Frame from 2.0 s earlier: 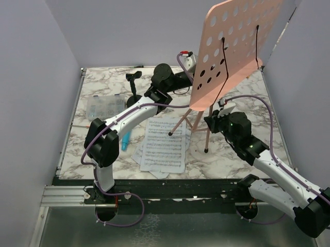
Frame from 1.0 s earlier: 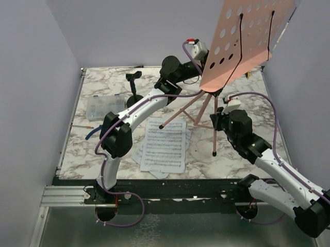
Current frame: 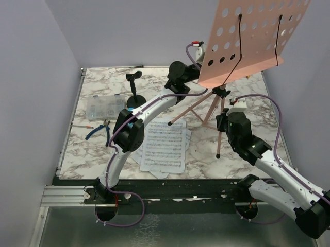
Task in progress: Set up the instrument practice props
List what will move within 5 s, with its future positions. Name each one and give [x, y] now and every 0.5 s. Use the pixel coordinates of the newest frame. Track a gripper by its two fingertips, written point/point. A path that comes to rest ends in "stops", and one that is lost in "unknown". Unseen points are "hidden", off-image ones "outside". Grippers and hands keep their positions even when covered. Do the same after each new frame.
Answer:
pink perforated music stand: [246, 50] [224, 54] [210, 53] [211, 52] [214, 47] [222, 45] [225, 44] [227, 44] stops
robot's left gripper: [235, 60]/[237, 64] [220, 66]/[222, 70] [209, 56]/[211, 60] [210, 56]/[212, 60] [215, 46]/[216, 51] [220, 47]/[221, 51] [227, 49]/[228, 53] [224, 48]/[225, 52] [222, 47]/[224, 52] [219, 46]/[223, 63] [206, 57]/[213, 70]
robot's right gripper: [220, 116]/[222, 116] [214, 119]/[216, 118] [205, 120]/[215, 118] [199, 116]/[209, 113] [201, 114]/[206, 113] [204, 116]/[206, 116] [208, 117]/[210, 117] [211, 116]/[213, 117] stops

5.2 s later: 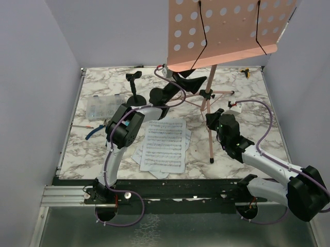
pink perforated music stand: [228, 43] [228, 43] [228, 44] [227, 45] [226, 45] [226, 45] [227, 45] [227, 44] [228, 44] [235, 46] [238, 47]
robot's left gripper: [196, 66]/[205, 76] [181, 80]/[193, 87] [177, 89]/[191, 95] [178, 88]/[193, 97] [181, 91]/[193, 99] [186, 88]/[196, 96] [192, 86]/[201, 95] [197, 84]/[205, 93] [198, 85]/[205, 94] [203, 88]/[210, 98] [198, 90]/[208, 103]
robot's right gripper: [209, 114]/[211, 115] [209, 115]/[211, 115] [209, 114]/[211, 115] [205, 116]/[212, 117] [203, 119]/[210, 119] [199, 121]/[206, 121] [195, 122]/[202, 121] [194, 121]/[200, 119] [191, 121]/[198, 119] [188, 123]/[195, 121] [187, 124]/[195, 122]

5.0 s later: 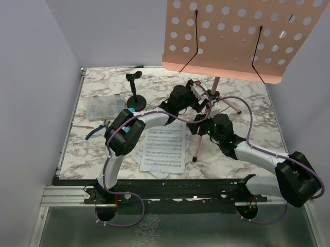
sheet music page: [163, 146] [163, 146] [163, 146] [163, 146] [163, 146] [163, 146] [165, 146] [167, 147] [170, 151] stops
robot's left gripper: [199, 90]/[208, 102] [183, 92]/[196, 105] [158, 101]/[175, 109] [160, 121]/[176, 126] [156, 125]/[169, 123] [145, 127]/[157, 123] [148, 125]/[158, 122] [153, 124]/[161, 121] [160, 126]/[166, 125] [166, 129]/[171, 128] [171, 127]/[171, 127]
robot's right gripper: [187, 124]/[195, 122] [188, 127]/[199, 123] [191, 128]/[203, 125] [192, 129]/[205, 126] [193, 128]/[206, 125] [193, 128]/[205, 125] [193, 127]/[205, 125] [193, 127]/[205, 125] [192, 128]/[204, 125] [191, 126]/[203, 124] [193, 125]/[204, 122]

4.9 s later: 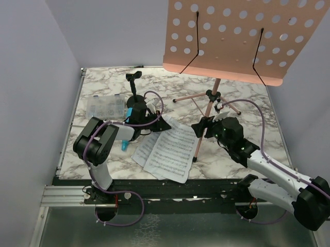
sheet music page: [172, 151] [171, 139] [170, 127] [169, 123] [169, 121] [171, 118] [174, 117] [177, 118] [182, 115] [181, 115] [179, 114]
robot's left gripper: [171, 127]/[171, 127] [171, 115]/[171, 115] [168, 106]/[168, 106] [162, 104]/[162, 104] [162, 105]/[162, 105] [161, 101]/[161, 101] [158, 100]/[158, 100] [159, 97]/[164, 106] [162, 107]/[167, 116] [168, 115]/[170, 120] [169, 118]/[169, 118]
robot's right gripper: [192, 125]/[204, 122] [196, 124]/[207, 120] [193, 125]/[205, 119] [192, 124]/[204, 117] [190, 122]/[200, 114] [184, 121]/[193, 112] [179, 116]/[181, 110] [184, 113]/[184, 113] [190, 112]/[190, 112] stops

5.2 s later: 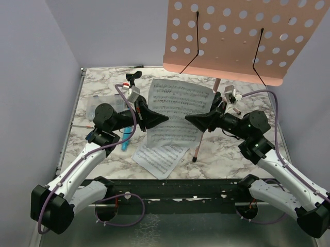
sheet music page: [178, 113] [175, 110] [178, 95] [184, 76] [193, 52] [201, 39] [209, 31] [217, 28] [221, 26] [225, 25] [231, 26]
robot's left gripper: [169, 117]/[169, 117] [166, 115]/[166, 115] [166, 103]/[166, 103] [171, 84]/[171, 84] [180, 61]/[180, 61] [190, 45]/[190, 45] [197, 29]/[197, 29] [204, 33]/[204, 33] [205, 31]/[205, 31] [208, 30]/[208, 30] [212, 26]/[212, 26]
robot's right gripper: [186, 116]/[189, 110] [186, 115]/[192, 101] [195, 101]/[205, 88] [210, 82]/[225, 72] [233, 65]/[254, 60] [251, 60]/[274, 59] [252, 58]/[268, 58] [249, 60]/[257, 60] [251, 60]/[252, 60] [251, 61]/[251, 61] [250, 62]/[250, 62]

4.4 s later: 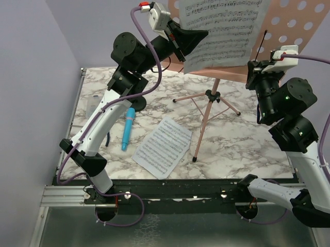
sheet music page: [224, 25] [230, 25] [240, 27] [251, 30] [256, 32] [254, 33] [256, 33] [262, 35] [268, 36] stops
robot's left gripper: [206, 30]/[206, 30] [211, 27]/[211, 27] [224, 33]/[224, 33] [234, 37]/[234, 37] [238, 41]/[239, 43] [234, 40]/[237, 43] [231, 41]/[231, 41] [236, 42]/[236, 42] [237, 42]/[242, 49] [228, 42]/[238, 55] [219, 51]/[224, 57]
robot's right gripper: [251, 61]/[251, 61] [250, 62]/[251, 62] [247, 63]/[247, 63] [246, 63]/[246, 63] [245, 63]/[246, 63] [245, 63]/[246, 63] [245, 64]/[245, 64] [243, 65]/[243, 65] stops

